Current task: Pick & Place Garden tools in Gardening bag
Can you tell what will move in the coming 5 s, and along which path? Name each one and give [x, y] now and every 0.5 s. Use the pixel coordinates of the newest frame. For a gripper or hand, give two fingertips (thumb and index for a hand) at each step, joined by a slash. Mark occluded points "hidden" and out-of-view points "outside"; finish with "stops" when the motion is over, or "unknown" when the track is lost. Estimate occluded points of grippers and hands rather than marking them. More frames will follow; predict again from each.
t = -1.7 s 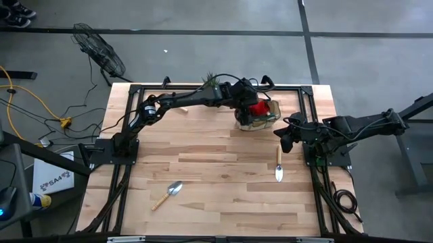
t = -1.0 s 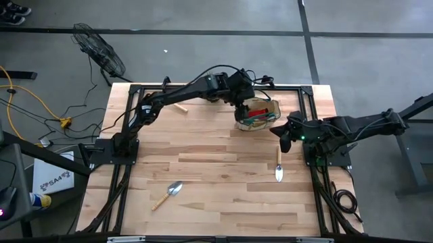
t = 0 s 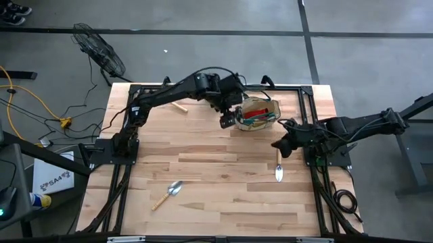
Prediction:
small wooden-handled rake: [175, 105] [175, 105] [175, 105] hidden [175, 105] [175, 105] [175, 105] [175, 105] [175, 105] [175, 108] [181, 115]
human hand: outside outside outside outside [145, 240]/[153, 230] [143, 235]/[153, 223] [137, 229]/[150, 216] [136, 226]/[148, 215] [136, 225]/[146, 217] [135, 227]/[143, 221] outside
robot's left gripper: [230, 107]/[233, 118] [223, 129]/[225, 140] [201, 139]/[206, 149] [187, 122]/[192, 131] [181, 102]/[179, 112] [181, 102]/[177, 110] [175, 98]/[173, 107] [176, 100]/[172, 107] [175, 102]/[172, 107] [174, 109]/[173, 111] [178, 117]/[179, 119]
robot's right gripper: [271, 145]/[271, 145] [278, 158]/[278, 158] [277, 161]/[277, 161] [276, 159]/[276, 159] [274, 156]/[274, 156] stops

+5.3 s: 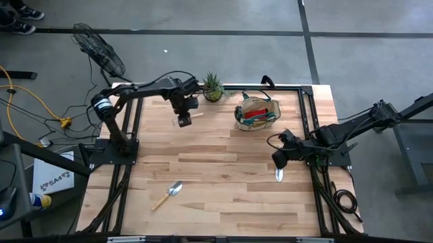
small wooden-handled rake: [188, 118] [209, 120] [224, 122] [221, 121] [223, 119] [232, 121] [238, 121] [244, 121] [248, 122] stops
robot's left gripper: [186, 119]/[187, 121] [213, 121]/[214, 123] [227, 121]/[229, 124] [224, 118]/[227, 120] [223, 114]/[225, 116] [236, 116]/[238, 118] [243, 116]/[246, 118] [245, 118]/[247, 121] [247, 119]/[249, 121] stops
robot's right gripper: [273, 157]/[273, 157] [265, 157]/[265, 157] [256, 151]/[256, 151] [255, 149]/[255, 149] [264, 131]/[264, 131] [262, 132]/[262, 132] [261, 132]/[264, 129] [255, 128]/[260, 122] [255, 130]/[259, 122] [259, 124]/[263, 118] [255, 119]/[257, 117]

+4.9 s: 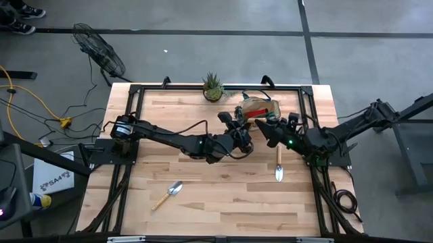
small wooden-handled rake: [250, 121] [250, 118] [251, 119] [251, 119] [251, 120] [252, 119] [256, 116] [257, 118] [260, 119] [264, 118] [265, 115]
robot's left gripper: [249, 117]/[251, 119] [248, 113]/[249, 116] [250, 114]/[251, 117] [249, 114]/[251, 117] [250, 114]/[252, 119] [247, 114]/[250, 120] [242, 113]/[245, 120] [228, 112]/[230, 119] [232, 114]/[232, 120] [219, 111]/[220, 116] [201, 105]/[201, 108]
robot's right gripper: [255, 120]/[258, 118] [254, 119]/[257, 117] [255, 117]/[258, 116] [258, 115]/[259, 114] [257, 116]/[258, 116] [260, 114]/[261, 113] [272, 106]/[274, 105] [267, 111]/[268, 110] [269, 119]/[270, 117] [267, 116]/[267, 114] [262, 114]/[263, 112]

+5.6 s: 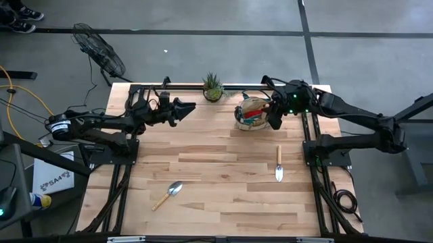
robot's right gripper: [261, 109]/[262, 107] [258, 110]/[259, 108] [255, 111]/[256, 109] [255, 107]/[256, 105] [256, 109]/[257, 107] [255, 109]/[258, 106] [259, 106]/[261, 103] [259, 105]/[259, 105] [248, 114]/[248, 114] [252, 112]/[252, 112] [253, 107]/[253, 107]

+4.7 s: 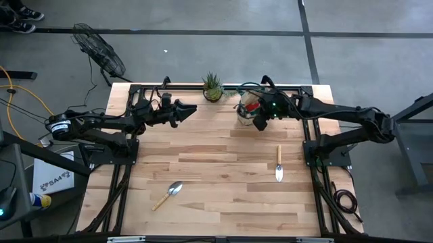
canvas gardening bag: [254, 107] [255, 107] [255, 107] [256, 106] [256, 106] [256, 106] [256, 106] [254, 108] [251, 111] [242, 136] [246, 155]
robot's left gripper: [197, 106]/[196, 109] [197, 108]/[196, 110] [197, 108]/[196, 110] [197, 108]/[197, 110] [198, 110]/[197, 113] [198, 112]/[197, 115] [198, 115]/[197, 118] [198, 116]/[197, 119] [198, 117]/[197, 119] [198, 117]/[196, 120] [200, 126]/[198, 128]
robot's right gripper: [255, 110]/[255, 110] [252, 103]/[252, 103] [254, 99]/[254, 99] [268, 93]/[270, 92] [268, 102]/[276, 104] [260, 107]/[268, 109] [258, 109]/[264, 111] [259, 111]/[259, 111] [255, 116]/[255, 116] [254, 138]/[254, 138] [259, 155]/[259, 155]

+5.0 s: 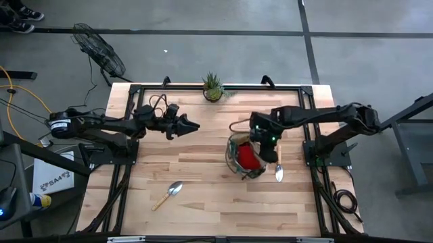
robot's left gripper: [200, 126]/[198, 128] [201, 128]/[199, 130] [201, 127]/[199, 129] [210, 127]/[209, 132] [226, 125]/[225, 131] [232, 126]/[231, 132] [240, 127]/[241, 133] [246, 130]/[246, 136] [249, 128]/[249, 135] [252, 132]/[251, 138] [252, 137]/[251, 142]
robot's right gripper: [259, 155]/[259, 155] [261, 155]/[261, 155] [260, 154]/[261, 153] [260, 160]/[262, 152] [259, 155]/[263, 148] [272, 151]/[279, 147] [280, 143]/[289, 140] [281, 142]/[289, 139] stops

